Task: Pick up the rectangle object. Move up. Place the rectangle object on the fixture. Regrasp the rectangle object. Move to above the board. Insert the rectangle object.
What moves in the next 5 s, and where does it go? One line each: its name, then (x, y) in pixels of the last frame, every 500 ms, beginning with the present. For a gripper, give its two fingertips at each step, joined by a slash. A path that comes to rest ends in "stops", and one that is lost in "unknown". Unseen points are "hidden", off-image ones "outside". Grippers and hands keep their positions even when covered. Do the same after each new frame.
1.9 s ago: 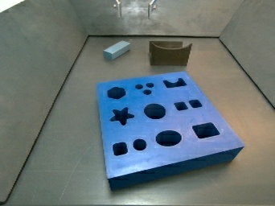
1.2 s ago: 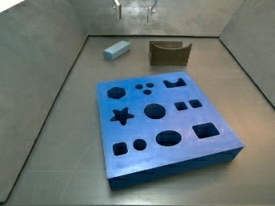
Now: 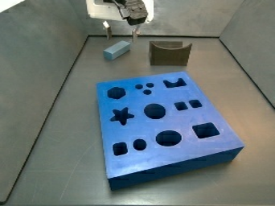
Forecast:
light blue rectangular block: (117, 50) (117, 50) (117, 50) (117, 50) (118, 50) (117, 48) (116, 40) (115, 26) (113, 13) hidden hidden
gripper: (134, 43)/(112, 40) (133, 48)/(111, 45) (129, 55)/(109, 51) (124, 54)/(114, 53) (124, 54)/(114, 52) (124, 50)/(114, 49) (124, 42)/(114, 41) (124, 29)/(114, 29) (123, 13)/(112, 13) outside outside

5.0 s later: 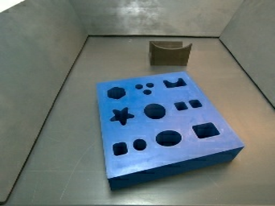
light blue rectangular block: hidden hidden hidden (162, 1) (168, 1) (170, 5) (171, 12) (170, 30) (170, 40) (170, 46) (170, 46)
gripper: outside outside outside (169, 1)/(156, 2) (176, 2)/(164, 3) (178, 2)/(166, 2) (177, 16)/(165, 16) (175, 36)/(164, 36) (176, 44)/(165, 44) (185, 39)/(160, 38) (189, 19)/(162, 19)

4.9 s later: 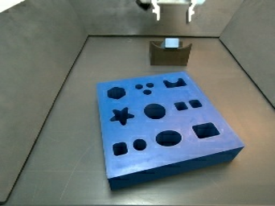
gripper: (188, 24)/(161, 23) (191, 11)/(163, 9) (198, 0)/outside (198, 2)/outside (197, 3)/outside (195, 3)/outside (194, 2)/outside (194, 1)/outside outside outside outside

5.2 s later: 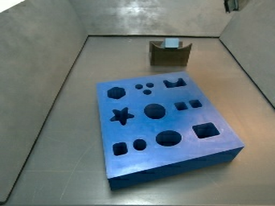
light blue rectangular block: (170, 46) (170, 46) (170, 46) (170, 46) (169, 44) (170, 35) (171, 16) (171, 5) hidden (155, 8) (142, 25)
gripper: outside (189, 3)/(160, 1) (184, 24)/(157, 23) (182, 40)/(157, 40) (174, 49)/(163, 49) (175, 38)/(163, 39) (177, 17)/(164, 18) outside outside (164, 10)/(144, 10) (153, 30)/(131, 29)

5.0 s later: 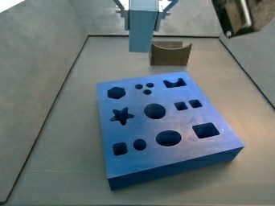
light blue rectangular block: (142, 25) (140, 29) (140, 32) (142, 37) (154, 48) (165, 57) (180, 53) (202, 55) (217, 57) (222, 65) (226, 83)
gripper: (153, 30)/(131, 29) (152, 34)/(130, 32) (152, 35)/(130, 33) (154, 40)/(131, 38) (166, 55)/(143, 53) (173, 65)/(150, 62) (189, 55)/(164, 52) (215, 62)/(190, 60) (229, 56)/(207, 54) (228, 72)/(209, 71) (235, 83)/(217, 84)

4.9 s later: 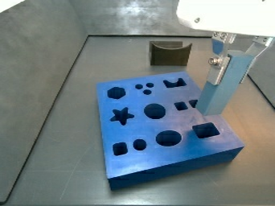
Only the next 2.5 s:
light blue rectangular block: (225, 83) (229, 86) (231, 97) (224, 108) (220, 110) (214, 121)
gripper: (234, 82)/(216, 83) (239, 85)/(220, 87) (239, 95)/(221, 97) (234, 107)/(215, 110) (229, 108)/(211, 111) (223, 120)/(205, 123)

